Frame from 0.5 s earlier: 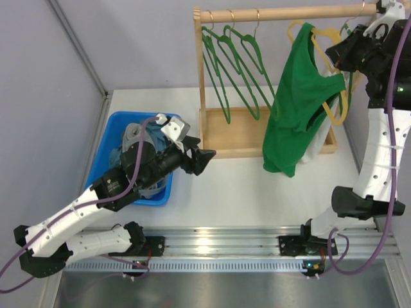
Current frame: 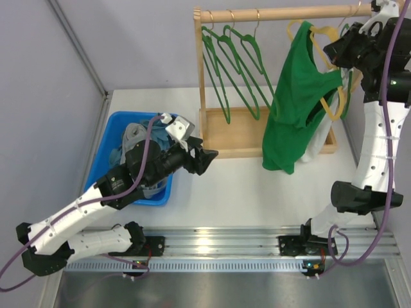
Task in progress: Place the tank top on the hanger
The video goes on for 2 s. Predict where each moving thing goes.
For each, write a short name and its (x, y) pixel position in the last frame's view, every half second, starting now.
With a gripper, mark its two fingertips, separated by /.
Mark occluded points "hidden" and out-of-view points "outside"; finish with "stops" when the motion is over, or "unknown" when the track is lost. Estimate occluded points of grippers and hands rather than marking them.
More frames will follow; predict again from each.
robot's left gripper: (203, 141)/(217, 152) (203, 141)/(218, 152) (203, 142)/(217, 152) (202, 142)/(217, 152) (194, 155)/(209, 163)
robot's right gripper: (326, 48)/(326, 48) (322, 53)/(324, 53) (326, 50)/(339, 52) (315, 97)/(332, 96) (287, 163)/(304, 162)

